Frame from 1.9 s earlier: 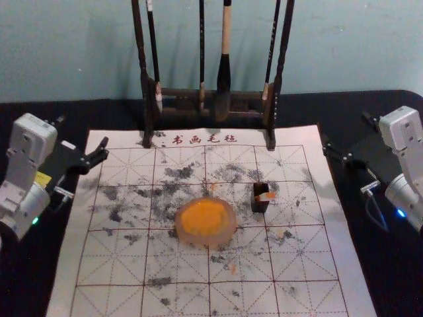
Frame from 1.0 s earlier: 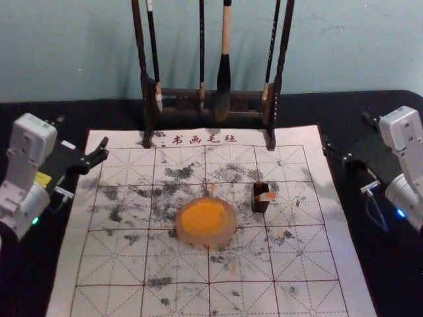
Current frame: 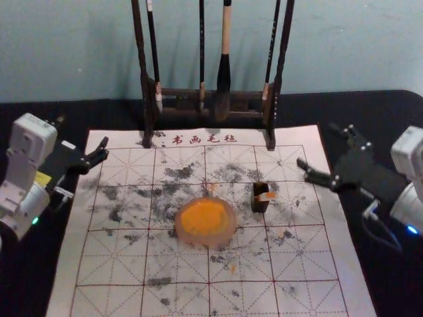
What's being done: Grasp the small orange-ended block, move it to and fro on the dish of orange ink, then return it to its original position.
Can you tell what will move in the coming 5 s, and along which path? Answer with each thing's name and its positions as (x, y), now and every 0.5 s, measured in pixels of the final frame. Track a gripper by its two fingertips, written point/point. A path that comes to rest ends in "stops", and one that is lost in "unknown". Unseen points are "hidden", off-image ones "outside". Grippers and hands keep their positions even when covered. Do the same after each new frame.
robot's right gripper: (298, 162)/(328, 128) (281, 208)/(299, 166) (265, 216)/(278, 173) (258, 209)/(270, 167) (257, 211)/(268, 169) (258, 217)/(268, 175) (257, 215)/(268, 174) (256, 213)/(267, 171) (256, 210)/(266, 174) (259, 199)/(263, 183) (262, 195)/(264, 188)

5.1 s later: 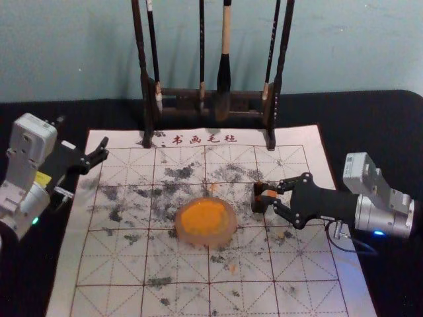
small orange-ended block: (266, 196) (266, 188) (260, 174) (238, 174) (210, 190) (206, 197) (206, 195) (211, 198) (216, 201) (211, 210) (203, 217)
robot's right gripper: (262, 195)/(264, 188) (264, 183)/(266, 176) (263, 164)/(265, 157) (225, 168)/(227, 161) (204, 183)/(205, 176) (198, 191)/(199, 184) (199, 188)/(200, 182) (202, 186)/(203, 180) (209, 194)/(211, 187) (207, 207)/(209, 200) (195, 212)/(196, 205)

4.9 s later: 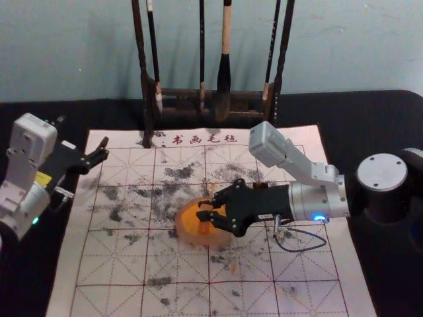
small orange-ended block: (205, 219) (196, 210) (200, 199) (207, 201) (213, 202) (209, 211) (199, 213) (197, 206) (201, 199) (208, 196) (214, 200)
robot's right gripper: (198, 212)/(199, 206) (189, 203)/(190, 196) (193, 193)/(195, 187) (201, 188)/(203, 182) (207, 194)/(209, 187) (205, 205)/(207, 198) (192, 207)/(193, 200) (188, 199)/(190, 193) (194, 191)/(196, 185) (203, 189)/(205, 183) (208, 192)/(210, 186)

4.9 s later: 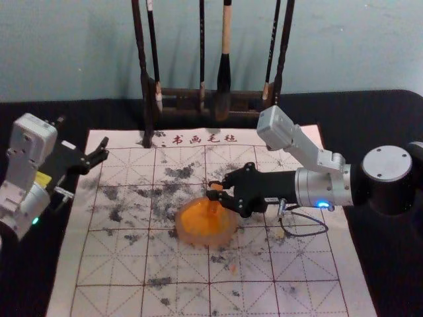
small orange-ended block: (214, 198) (214, 207) (210, 214) (200, 214) (200, 204) (205, 194) (211, 184) (233, 175) (262, 170) (270, 175) (270, 173)
robot's right gripper: (208, 191)/(209, 185) (207, 200)/(209, 193) (204, 207)/(205, 201) (193, 207)/(195, 200) (193, 197)/(195, 191) (198, 193)/(200, 187) (201, 182)/(203, 176) (227, 159)/(229, 152) (259, 165)/(261, 159) (266, 167)/(269, 160) (264, 166)/(268, 160)

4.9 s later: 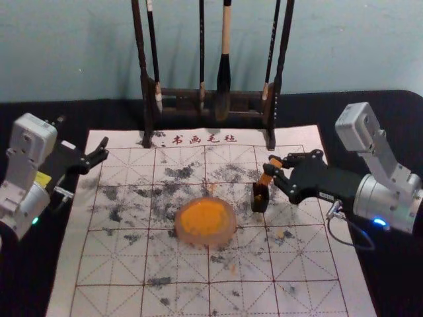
small orange-ended block: (270, 172) (269, 176) (269, 180) (268, 184) (267, 187) (267, 189) (267, 189) (265, 189) stops
robot's right gripper: (266, 164)/(270, 158) (261, 169)/(266, 164) (263, 173)/(268, 168) (264, 174)/(269, 169) (263, 179)/(267, 175) (263, 182)/(268, 177) (264, 178)/(269, 174) (260, 181)/(265, 177) (259, 182)/(265, 179) (252, 186)/(269, 173) (246, 192)/(276, 168)

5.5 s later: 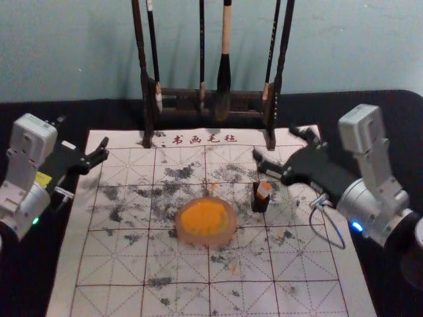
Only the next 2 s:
robot's right gripper: (254, 152)/(289, 127) (287, 143)/(327, 124) (286, 169)/(323, 151) stops

